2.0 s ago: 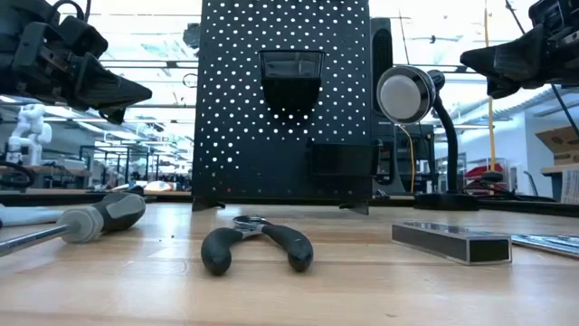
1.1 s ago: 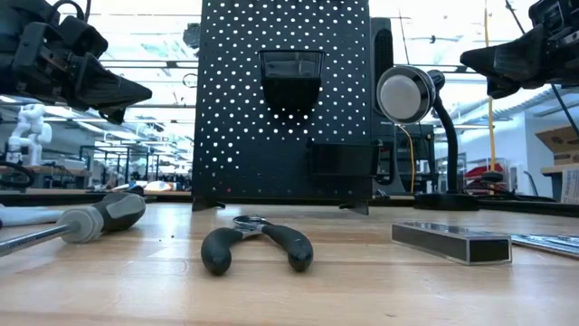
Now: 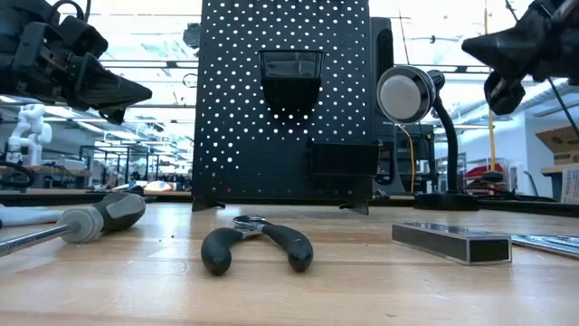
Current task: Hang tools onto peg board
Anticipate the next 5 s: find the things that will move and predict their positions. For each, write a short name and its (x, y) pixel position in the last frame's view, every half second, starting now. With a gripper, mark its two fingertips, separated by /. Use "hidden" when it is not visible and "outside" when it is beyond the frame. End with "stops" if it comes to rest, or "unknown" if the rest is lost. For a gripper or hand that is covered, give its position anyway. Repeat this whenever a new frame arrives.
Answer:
silver combination wrench: (559, 239) (559, 239) (559, 239) (559, 239) (559, 239) (559, 239) (559, 239) (559, 239) (551, 237) (531, 230) (523, 229)
robot's left gripper: (149, 97)/(148, 95) (149, 97)/(148, 95) (153, 61)/(151, 59) (152, 42)/(150, 40) (150, 52)/(147, 47) (150, 69)/(147, 63) (153, 72)/(149, 65) (154, 72)/(150, 66) (154, 72)/(150, 66) (154, 72)/(151, 66) (158, 63)/(155, 58)
robot's right gripper: (460, 39)/(459, 40) outside outside (458, 63)/(458, 65) (551, 126)/(542, 150) (575, 137)/(565, 158) outside outside (547, 237)/(555, 234) (499, 205)/(509, 205) (519, 221)/(532, 219)

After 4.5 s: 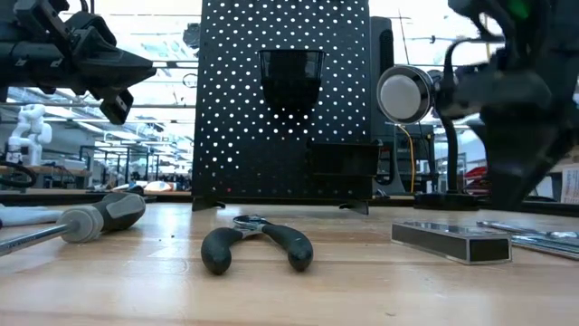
silver combination wrench: (529, 230) (522, 229) (494, 226) (490, 225) (490, 225) (490, 225) (486, 225) (473, 224) (470, 223) (468, 222) (458, 223)
robot's left gripper: (154, 73)/(151, 67) (157, 58)/(154, 52) outside (160, 11)/outside (162, 108)/(160, 78) (172, 90)/(168, 62) (176, 82)/(171, 54) stops
robot's right gripper: (497, 200)/(508, 201) (517, 221)/(529, 219) (491, 224)/(489, 218) (461, 177)/(455, 173) (426, 149)/(427, 150) (478, 175)/(493, 175) (465, 215)/(482, 208) (456, 232)/(472, 228) (461, 234)/(461, 234) (453, 223)/(453, 223) (425, 195)/(425, 195)

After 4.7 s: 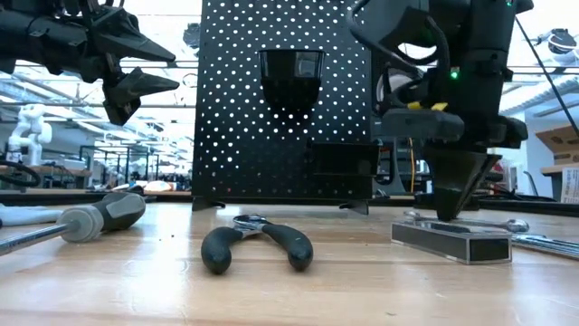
silver combination wrench: (467, 222) (454, 223) (441, 224) (436, 225) (435, 224) (422, 219) (406, 212) (396, 207) stops
robot's left gripper: (177, 85)/(173, 59) (177, 85)/(173, 59) (177, 85)/(173, 59) (177, 85)/(173, 59) (177, 85)/(173, 59) (177, 85)/(174, 59) (178, 86)/(174, 61) (168, 117)/(159, 95) (188, 130)/(184, 123) (244, 149)/(241, 144) (304, 185)/(305, 182)
robot's right gripper: (444, 214)/(444, 214) (419, 189)/(419, 189) (410, 188)/(416, 188) (451, 236)/(458, 233) (471, 249)/(471, 249) (440, 220)/(440, 220) (411, 195)/(411, 195) stops

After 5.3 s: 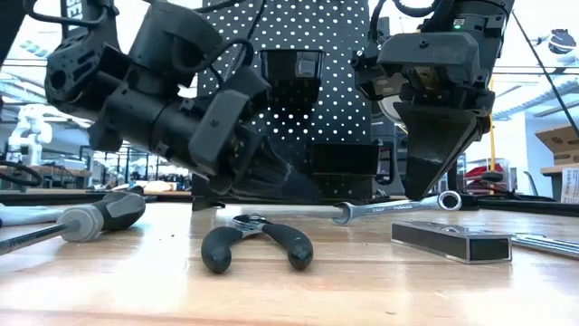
silver combination wrench: (396, 207) (399, 207) (401, 207) (401, 207) (401, 207) (409, 214) (411, 216) (393, 212) (347, 101) (311, 42) hidden
robot's left gripper: (316, 195)/(318, 193) (333, 196)/(335, 195) (332, 197)/(337, 196) (348, 203)/(349, 203) (344, 214)/(345, 215) (350, 206)/(350, 206) (349, 209)/(349, 209) (326, 197)/(326, 197) (290, 91)/(290, 91) (245, 4)/(245, 3) outside
robot's right gripper: (411, 193)/(411, 193) (414, 194)/(414, 194) (416, 194)/(416, 194) (416, 194)/(416, 194) (416, 194)/(416, 194) (413, 194)/(413, 194) (413, 193)/(413, 193) (381, 143)/(381, 143) (362, 83)/(362, 83) (315, 8)/(315, 8) outside

